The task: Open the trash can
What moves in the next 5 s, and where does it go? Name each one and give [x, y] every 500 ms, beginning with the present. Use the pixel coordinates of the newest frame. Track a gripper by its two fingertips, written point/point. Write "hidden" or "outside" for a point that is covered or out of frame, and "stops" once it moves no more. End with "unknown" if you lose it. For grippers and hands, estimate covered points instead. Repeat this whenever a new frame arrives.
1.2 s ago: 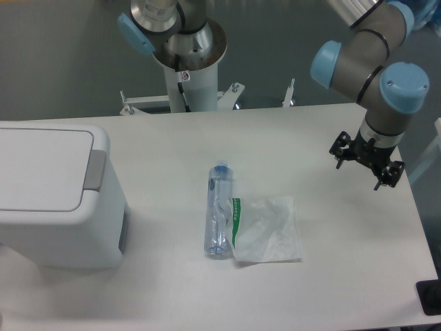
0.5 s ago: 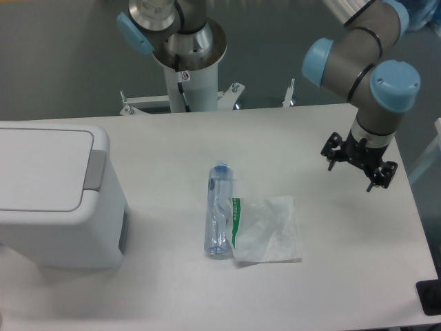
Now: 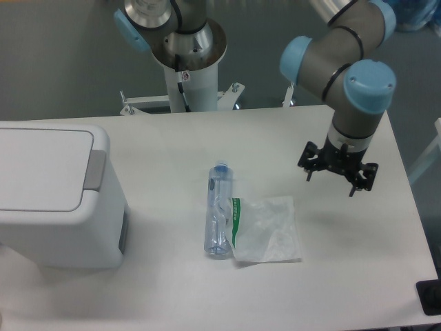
gripper: [351, 199]/[312, 185] [325, 208]/[284, 199] [266, 208]/[221, 201] [197, 202]/[148, 193] [167, 201]/[115, 194] [148, 189]/[96, 180] [149, 190]/[99, 182] [150, 192]/[100, 184] [167, 192]/[114, 185] [271, 192]/[222, 188] [371, 183]/[326, 176]

